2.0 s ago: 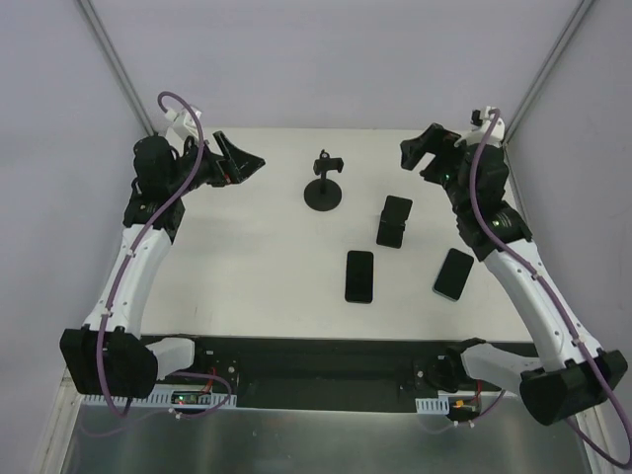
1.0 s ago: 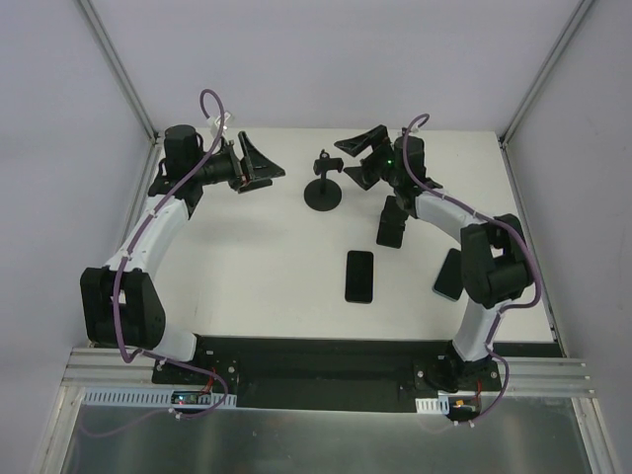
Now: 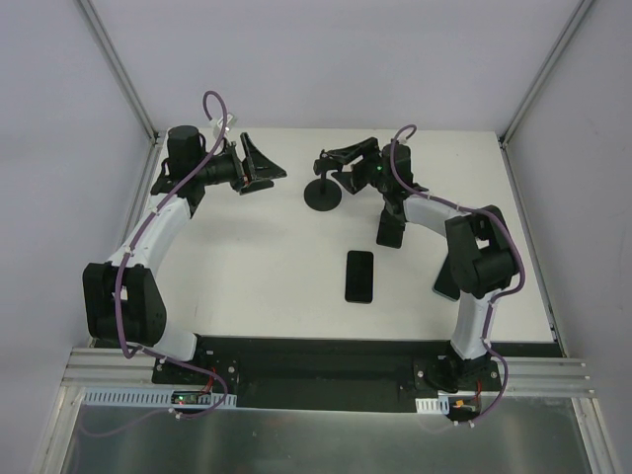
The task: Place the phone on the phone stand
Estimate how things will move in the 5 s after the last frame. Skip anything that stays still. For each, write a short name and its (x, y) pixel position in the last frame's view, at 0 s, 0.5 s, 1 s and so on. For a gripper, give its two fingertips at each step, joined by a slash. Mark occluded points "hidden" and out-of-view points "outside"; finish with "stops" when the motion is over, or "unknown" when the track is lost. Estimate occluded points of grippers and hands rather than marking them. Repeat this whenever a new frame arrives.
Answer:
black round-base phone stand: (323, 184) (323, 184) (323, 184) (320, 185) (284, 210) (268, 205) (264, 215) stops
robot's left gripper: (275, 181)/(286, 171) (275, 181)/(286, 171) (276, 181)/(287, 172) (275, 181)/(286, 171) (256, 172)/(269, 163) (253, 171)/(266, 162) (251, 171)/(265, 161) (249, 170)/(263, 160) (243, 167)/(257, 157) (235, 175)/(252, 167) (229, 185)/(246, 175)
robot's right gripper: (329, 153)/(333, 173) (329, 157)/(332, 169) (331, 157)/(334, 167) (326, 158)/(330, 167) (282, 184)/(286, 193) (270, 182)/(272, 192) (263, 190)/(264, 200) (262, 180)/(270, 201) (283, 216)/(309, 222) (258, 198)/(278, 213) (256, 186)/(267, 202)

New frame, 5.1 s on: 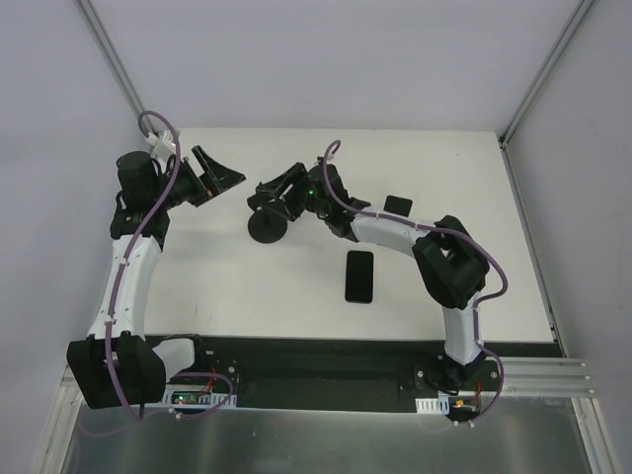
black smartphone: (359, 276) (359, 276) (359, 276) (359, 276) (359, 276) (359, 276) (359, 276) (357, 276) (357, 275) (358, 275) (354, 238)
robot's right gripper: (259, 188)/(268, 203) (261, 189)/(265, 199) (268, 189)/(277, 211) (308, 237)/(339, 243) (353, 280)/(387, 279) (343, 278)/(376, 281) (338, 280)/(371, 283) (342, 280)/(371, 284) (343, 281)/(371, 283) (346, 280)/(370, 283) (356, 260)/(381, 260)

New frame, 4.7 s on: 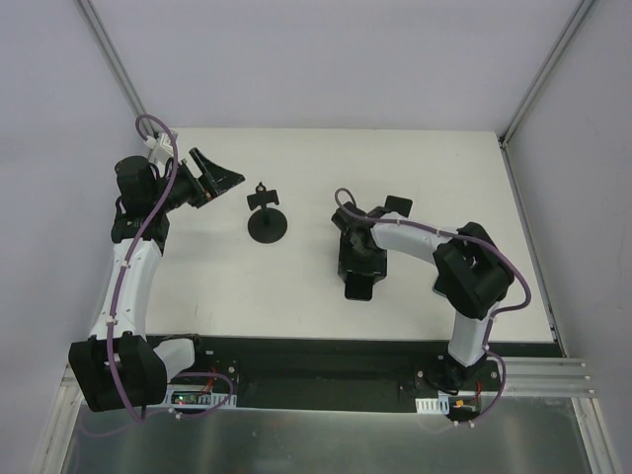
black smartphone: (360, 274) (349, 208) (332, 164) (305, 178) (296, 196) (295, 201) (297, 205) (300, 212) (298, 212) (291, 209) (285, 206)
robot's left gripper: (227, 185)/(242, 175) (236, 184)/(250, 177) (258, 143)/(271, 144) (274, 167)/(288, 170) (291, 177)/(295, 180) (291, 175)/(291, 176) (293, 184)/(294, 185) (298, 190)/(299, 191) (298, 185)/(301, 194) (302, 186)/(303, 191) (297, 188)/(297, 189)
robot's right gripper: (348, 279)/(373, 280) (355, 233)/(381, 232) (315, 149)/(343, 146) (292, 190)/(316, 179) (279, 210)/(302, 195) (282, 210)/(306, 194) (305, 204)/(329, 182) (292, 222)/(293, 216) (291, 221)/(291, 220) (289, 218)/(290, 217) (287, 216)/(298, 199)

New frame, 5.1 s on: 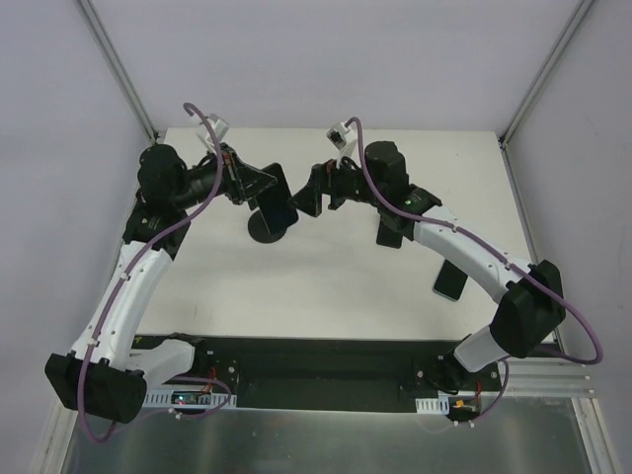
black round-base phone stand: (267, 215) (267, 215) (266, 216) (266, 217) (270, 228) (275, 238) (277, 242) (279, 246) (279, 249) (282, 243) (291, 235)
black smartphone: (275, 199) (232, 181) (230, 186) (229, 192) (252, 202) (279, 214) (289, 218) (300, 222) (300, 222) (296, 222) (296, 217)
robot's left gripper: (275, 175)/(276, 176) (221, 159)/(223, 159) (207, 168)/(209, 167) (213, 173)/(215, 173) (246, 177)/(247, 177) (292, 208)/(293, 209) (312, 216)/(313, 218) (313, 215)/(313, 216) (307, 211)/(308, 212) (302, 211)/(303, 212) (297, 201)/(298, 202)
robot's right gripper: (289, 201)/(309, 188) (268, 208)/(289, 200) (268, 198)/(278, 194) (275, 196)/(278, 194) (282, 204)/(282, 203) (289, 216)/(290, 216) (292, 220)/(292, 219) (292, 218)/(293, 218) (294, 222)/(294, 221) (297, 217)/(297, 216) (313, 209)/(313, 209)

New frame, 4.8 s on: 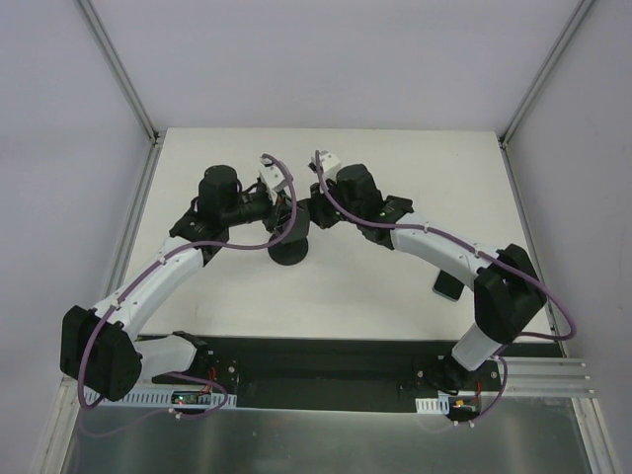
black round-base phone stand: (289, 236) (295, 232) (259, 219) (219, 240) (179, 260) (145, 278) (140, 285) (135, 292) stops
black smartphone: (294, 219) (298, 213) (257, 195) (215, 211) (173, 228) (136, 243) (129, 247) (122, 252) stops
robot's left gripper: (300, 205)/(301, 206) (297, 198)/(299, 199) (266, 181)/(267, 181) (248, 180)/(249, 180) (163, 209)/(164, 208) (120, 234)/(122, 232) (108, 244)/(109, 243) (114, 246)/(115, 244) (98, 258)/(121, 228) (94, 240)/(127, 210) (205, 137)/(253, 146)
robot's right gripper: (307, 211)/(308, 211) (316, 209)/(317, 209) (303, 201)/(329, 198) (329, 184)/(355, 182) (328, 183)/(352, 182) (324, 186)/(348, 184) (323, 188)/(346, 187) (327, 186)/(349, 186) (326, 188)/(349, 188) (329, 186)/(351, 187) (338, 187)/(362, 187)

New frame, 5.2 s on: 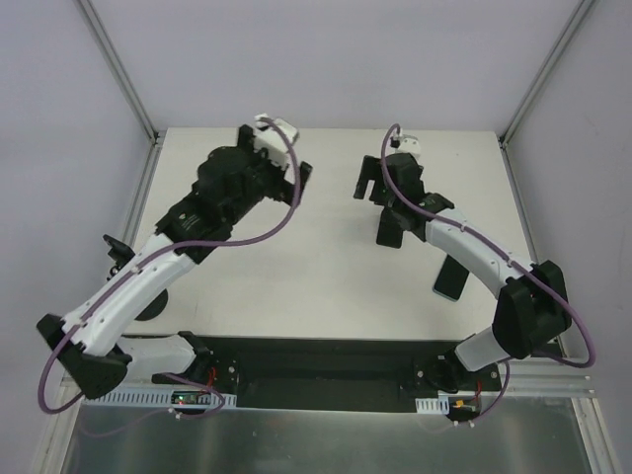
black folding phone stand: (394, 221) (394, 221) (384, 222) (309, 240) (304, 248) (304, 248) (306, 248) (305, 245) (225, 277) (194, 291) (192, 297)
robot's left gripper: (272, 149)/(309, 174) (299, 194)/(325, 223) (275, 182)/(308, 204) (249, 179)/(286, 195) (230, 173)/(272, 180) (280, 206)/(304, 211) (296, 235)/(306, 236) (291, 234)/(292, 234) (223, 265)/(223, 265) (186, 285)/(187, 284) (182, 292)/(182, 291)
robot's right gripper: (360, 184)/(392, 190) (386, 196)/(416, 206) (378, 201)/(401, 207) (292, 233)/(308, 218) (290, 240)/(308, 218) (352, 195)/(375, 185) (358, 194)/(381, 187) (358, 193)/(380, 187) (353, 193)/(375, 188) (341, 199)/(362, 192) (338, 199)/(360, 192)

